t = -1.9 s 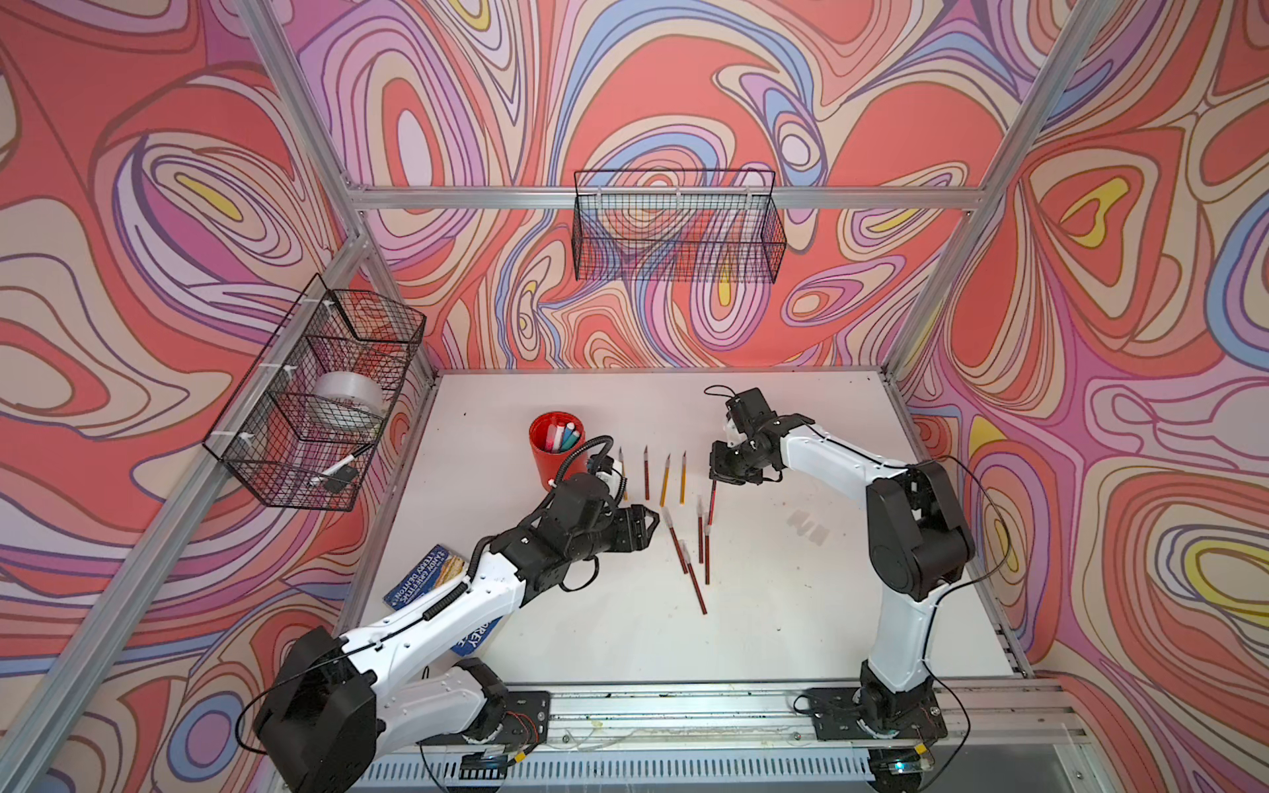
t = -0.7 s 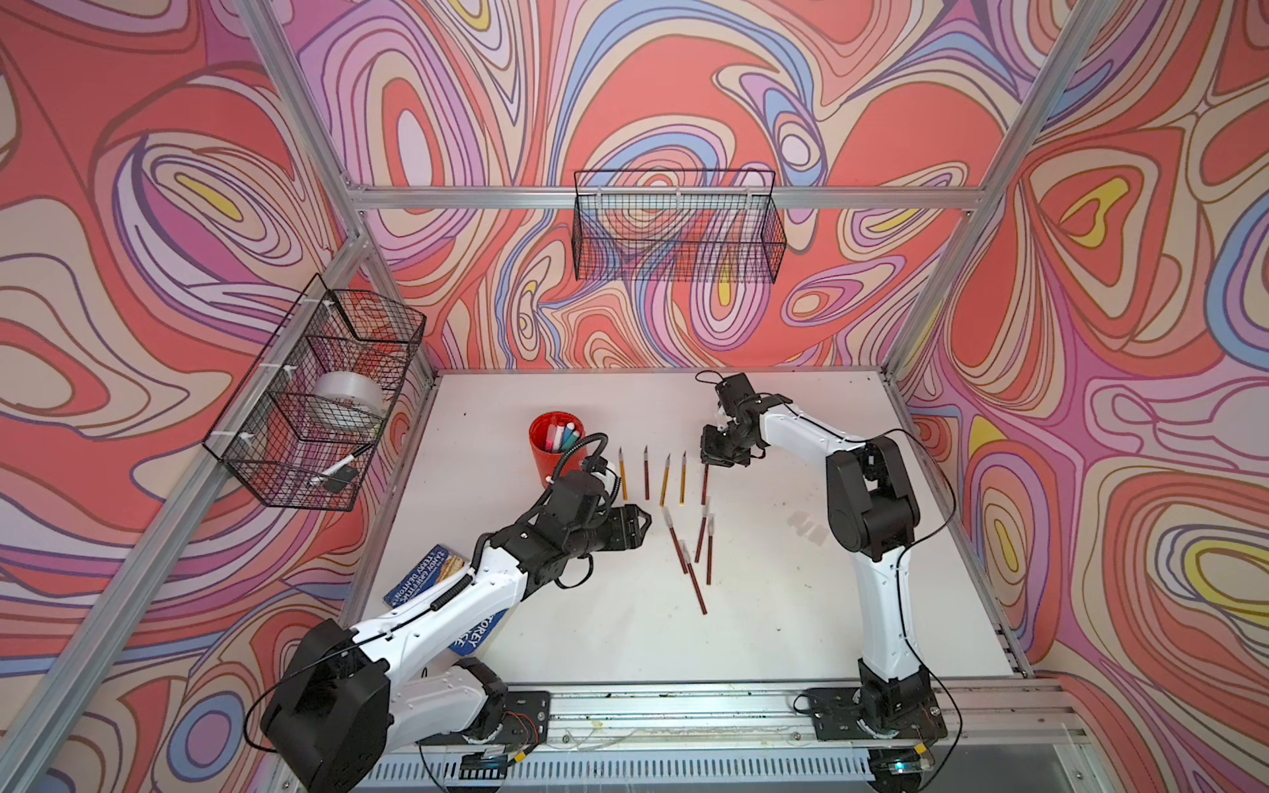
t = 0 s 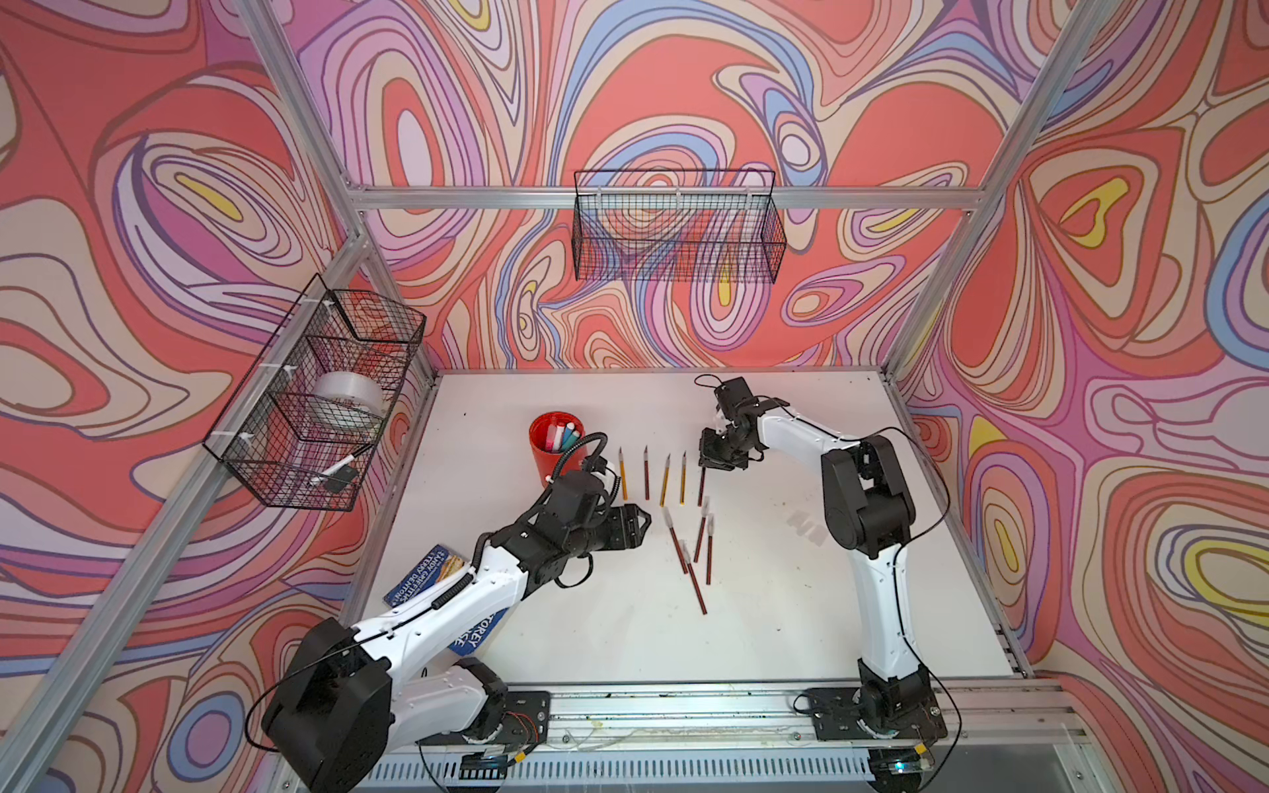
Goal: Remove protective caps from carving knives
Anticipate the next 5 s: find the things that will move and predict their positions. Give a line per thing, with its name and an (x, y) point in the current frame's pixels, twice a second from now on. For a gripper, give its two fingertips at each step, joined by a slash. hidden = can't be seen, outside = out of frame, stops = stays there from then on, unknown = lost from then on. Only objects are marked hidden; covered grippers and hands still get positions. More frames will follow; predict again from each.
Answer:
red carving knife: (694, 579) (694, 579) (694, 579) (694, 579) (694, 581) (694, 583) (695, 581) (686, 548) (674, 509) (666, 486) (665, 488)
red carving knife: (676, 543) (676, 543) (676, 543) (676, 543) (675, 543) (664, 545) (649, 547) (637, 550) (626, 555) stops
clear protective cap: (682, 547) (682, 547) (682, 547) hidden hidden hidden hidden hidden hidden (663, 453) (661, 454)
robot's left gripper: (619, 521)/(649, 519) (618, 521)/(649, 519) (611, 522)/(642, 516) (598, 519)/(629, 511) (594, 525)/(626, 516) (594, 525)/(625, 516) (594, 525)/(625, 516) (602, 530)/(635, 520) (632, 516)/(658, 512) (646, 513)/(667, 510) (652, 511)/(670, 508)
robot's right gripper: (700, 463)/(707, 465) (705, 473)/(715, 476) (688, 521)/(700, 518) (684, 581)/(697, 576) (687, 584)/(697, 581) (691, 585)/(694, 584) (694, 588)/(697, 587) (678, 539)/(680, 538) (668, 482)/(670, 483) stops

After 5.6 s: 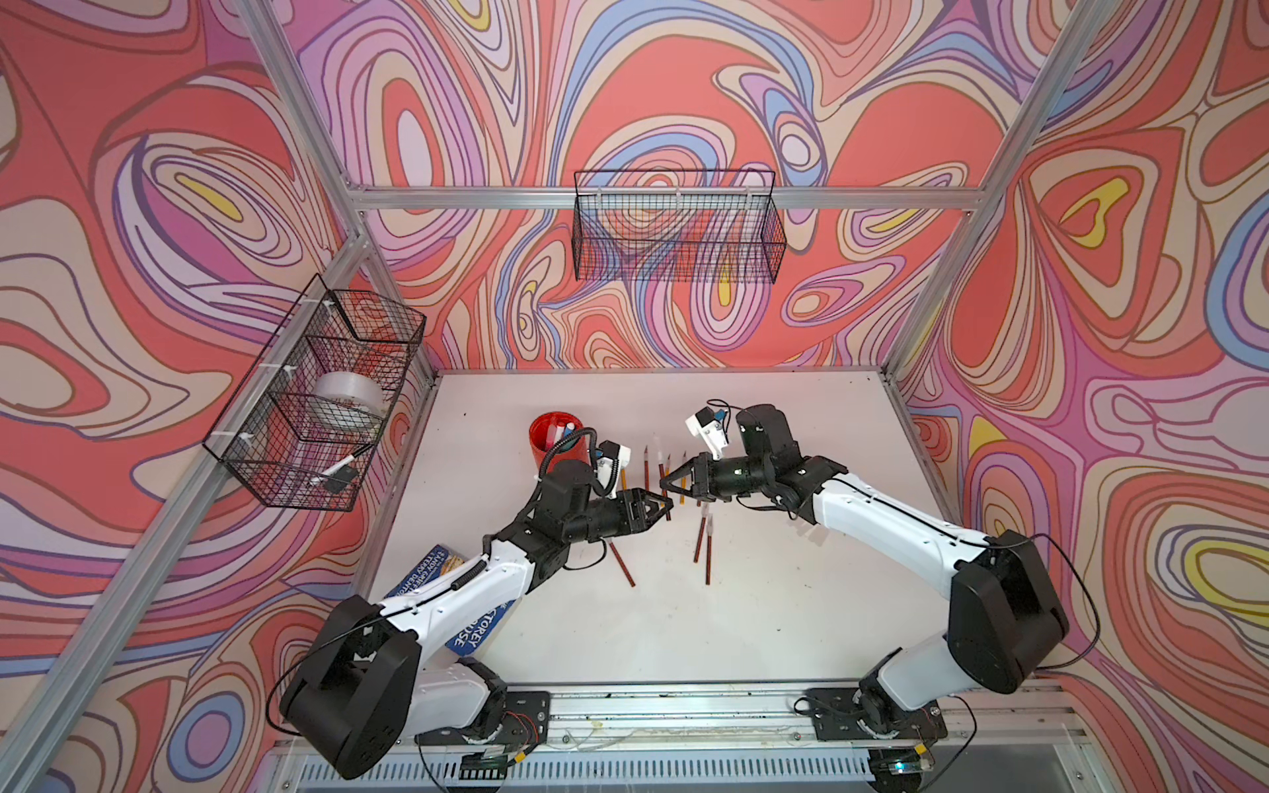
clear protective cap: (658, 456) (659, 460) (658, 454) (654, 447) (656, 435) (681, 410) (744, 439) (800, 503) (806, 514) stops
robot's right gripper: (661, 484)/(663, 484) (661, 488)/(663, 488) (656, 482)/(666, 484) (646, 445)/(656, 446) (649, 444)/(652, 445) (681, 385)/(684, 385) (747, 436)/(751, 437) (808, 507)/(812, 509) (810, 512)/(814, 514) (811, 516)/(819, 520) (811, 516)/(822, 521)

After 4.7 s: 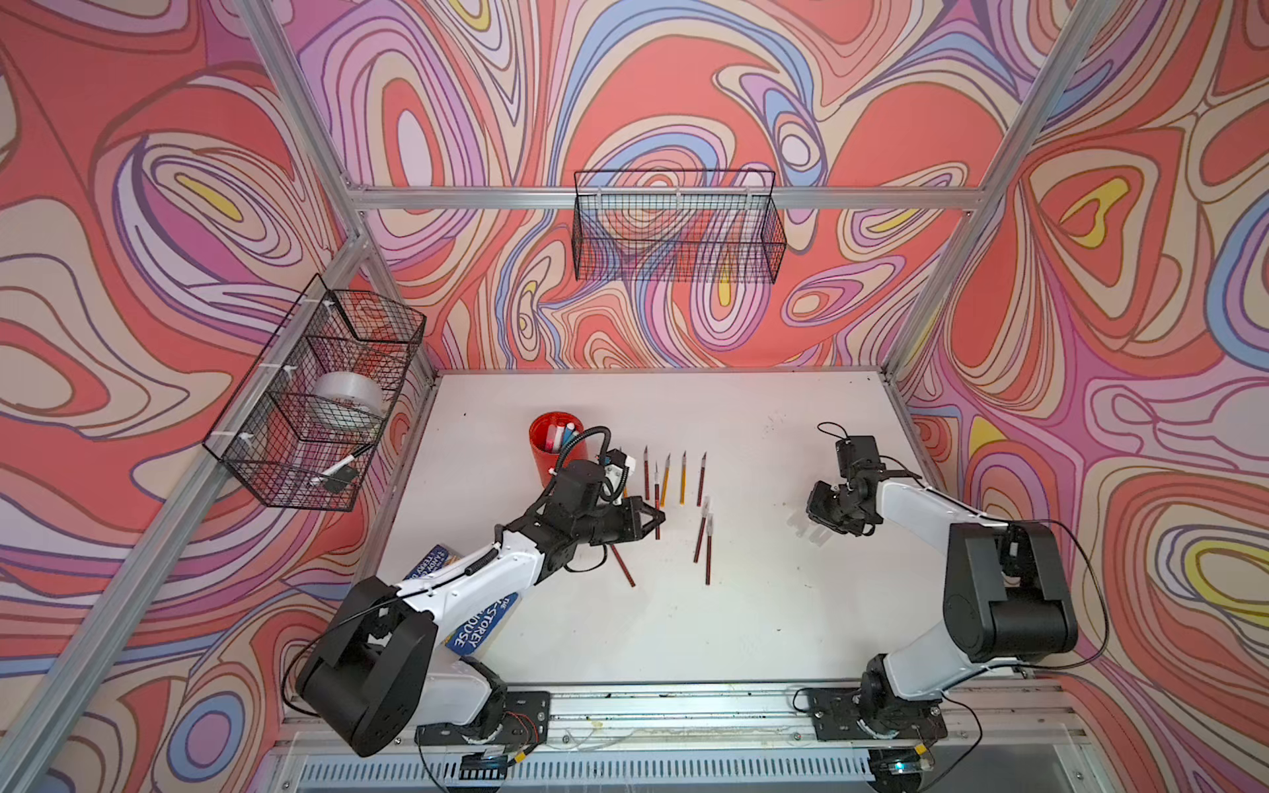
red carving knife: (658, 510) (657, 510) (655, 510) (654, 508) (656, 508) (658, 508) (686, 492) (716, 496) (727, 493) (726, 488) (724, 482)
robot's left gripper: (661, 518)/(664, 518) (661, 518)/(663, 518) (660, 518)/(662, 518) (659, 515)/(661, 515) (658, 515)/(661, 515) (657, 515)/(662, 515) (645, 513)/(661, 511) (638, 514)/(655, 513) stops
robot's right gripper: (811, 515)/(822, 520) (807, 508)/(819, 514) (683, 468)/(698, 468) (649, 499)/(661, 498) (648, 489)/(650, 488) (647, 489)/(651, 488) (682, 475)/(684, 475) (723, 477)/(725, 477) stops

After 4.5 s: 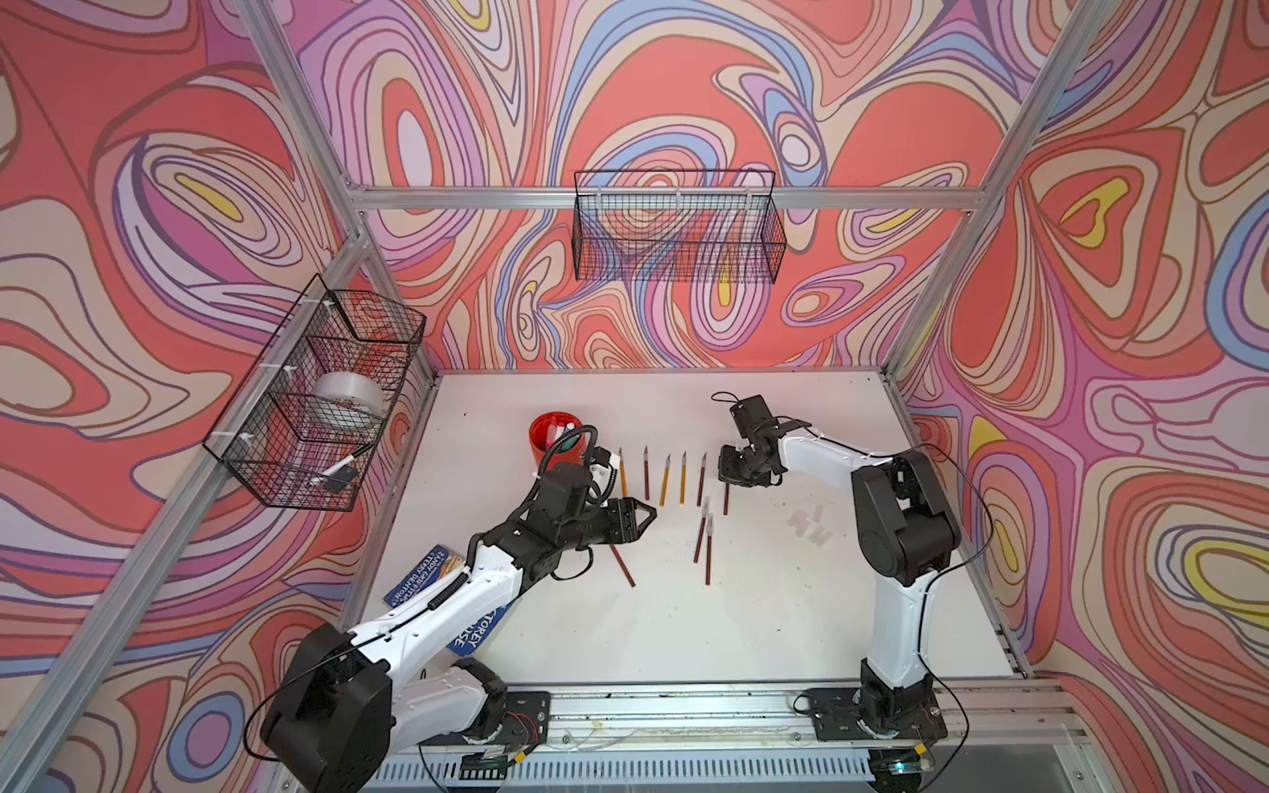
robot's left gripper: (635, 514)/(655, 513) (634, 518)/(655, 516) (633, 520)/(655, 518) (632, 520)/(653, 519) (609, 526)/(632, 521) (592, 552)/(616, 543) (581, 561)/(608, 549) (574, 565)/(603, 554) (577, 557)/(606, 546) (553, 568)/(581, 553) (541, 579)/(569, 563)
robot's right gripper: (726, 477)/(729, 478) (725, 471)/(730, 472) (721, 468)/(731, 470) (720, 473)/(734, 477) (720, 476)/(734, 478) (674, 504)/(686, 502) (651, 524)/(664, 520) (645, 535)/(655, 531) (623, 553)/(635, 546) (612, 562)/(624, 555) (612, 556)/(620, 551)

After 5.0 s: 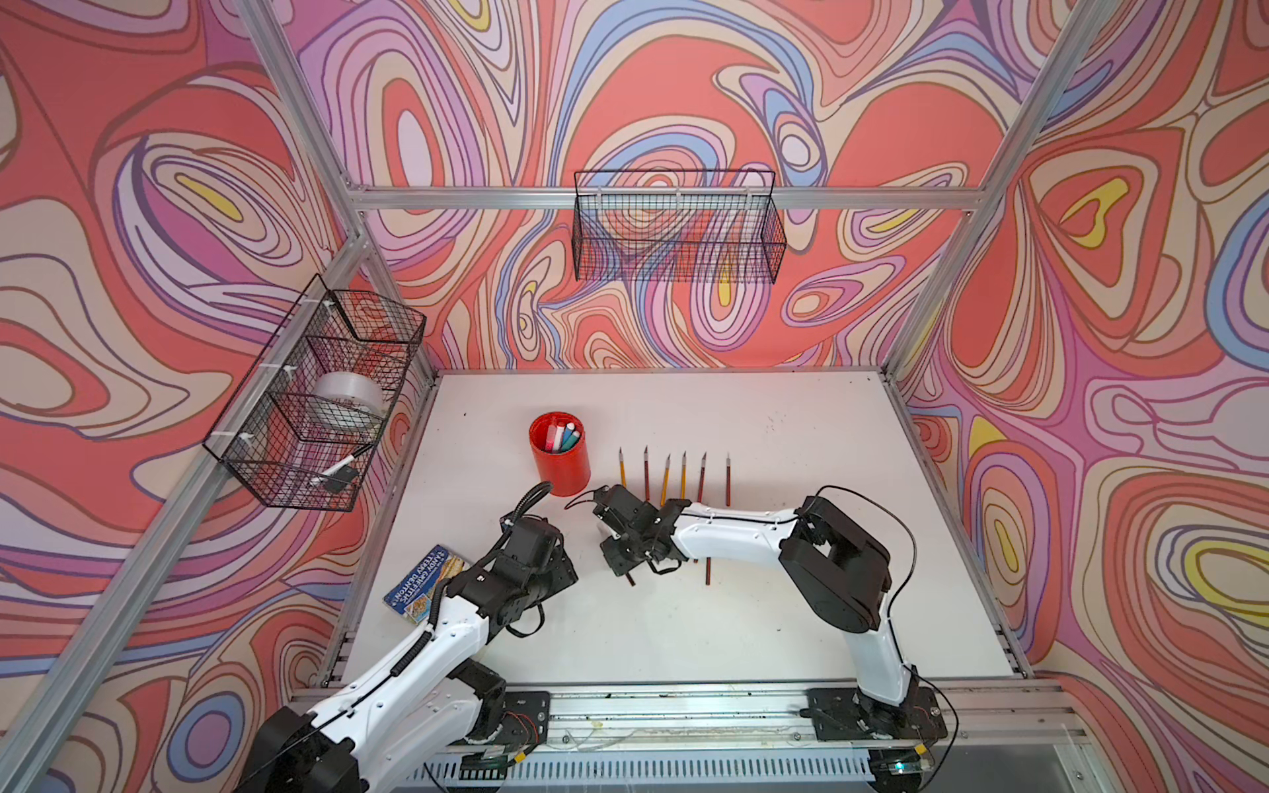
red carving knife: (619, 555) (623, 552) (643, 527) (656, 494) (654, 487) (654, 486) (650, 486) (650, 486) (649, 487) (647, 491) (645, 500)
clear protective cap: (603, 529) (607, 528) (630, 501) (646, 465) (644, 456) (644, 454) (644, 450) (642, 441) (637, 434) (641, 400) (709, 418)
robot's left gripper: (541, 579)/(569, 563) (534, 584)/(563, 566) (559, 570)/(589, 556) (625, 513)/(648, 504) (651, 502)/(666, 498) (667, 496)/(672, 495) (665, 497)/(667, 496) (665, 498)/(667, 497) (663, 499)/(666, 499) (662, 503)/(665, 503) (659, 513)/(661, 512)
robot's right gripper: (612, 556)/(620, 551) (619, 552)/(621, 551) (637, 528)/(639, 528) (651, 479)/(653, 479) (647, 476)/(648, 476) (647, 473)/(648, 474) (647, 473)/(651, 475) (641, 446)/(648, 447) (638, 441)/(639, 441) (639, 407)/(641, 407) (698, 406)/(702, 407)

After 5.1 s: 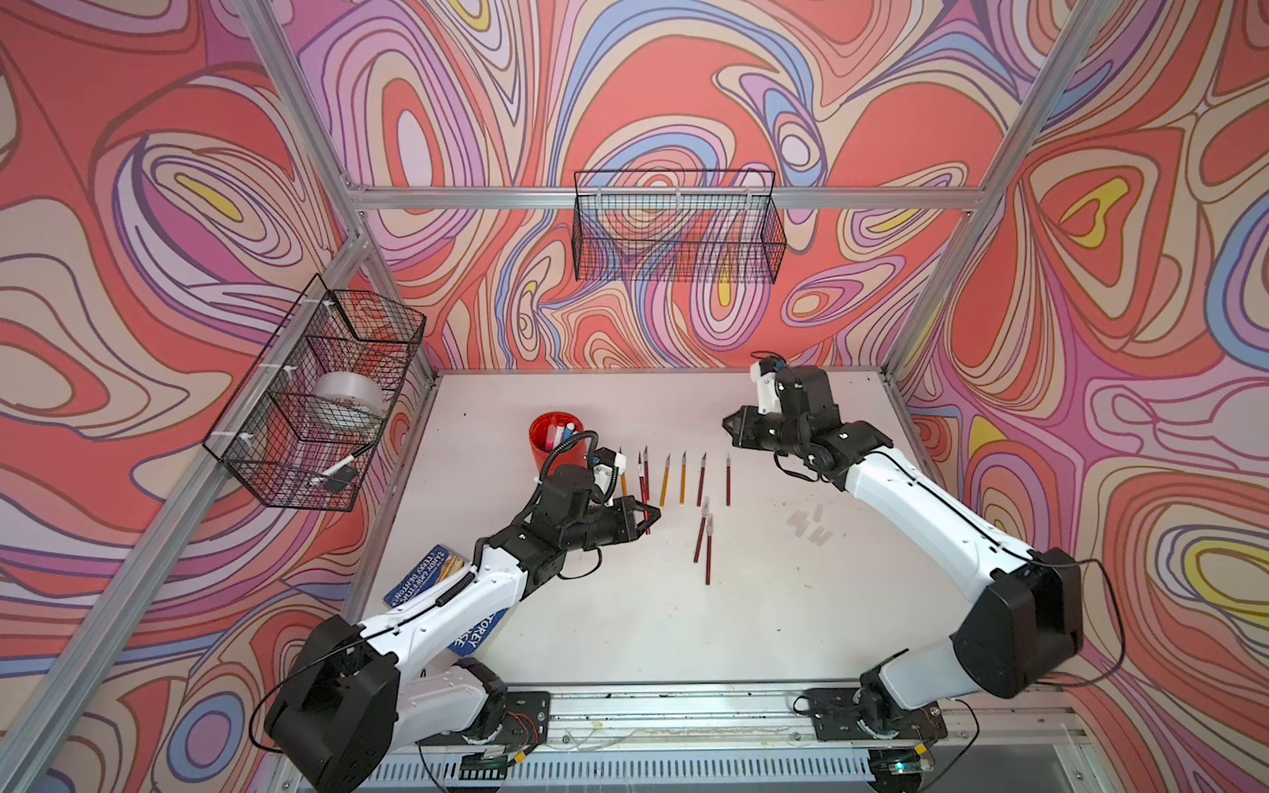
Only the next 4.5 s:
clear protective cap: (726, 424) (787, 495) (798, 508) (797, 506) (797, 506) (797, 506) (797, 506) hidden hidden hidden
robot's right gripper: (725, 422)/(729, 422) (804, 503)/(808, 505) (806, 513)/(811, 514) (805, 504)/(813, 507) (802, 500)/(812, 503) (788, 468)/(800, 472) (738, 450)/(749, 452) (680, 472)/(691, 472) (649, 475)/(659, 474) (641, 480)/(644, 480)

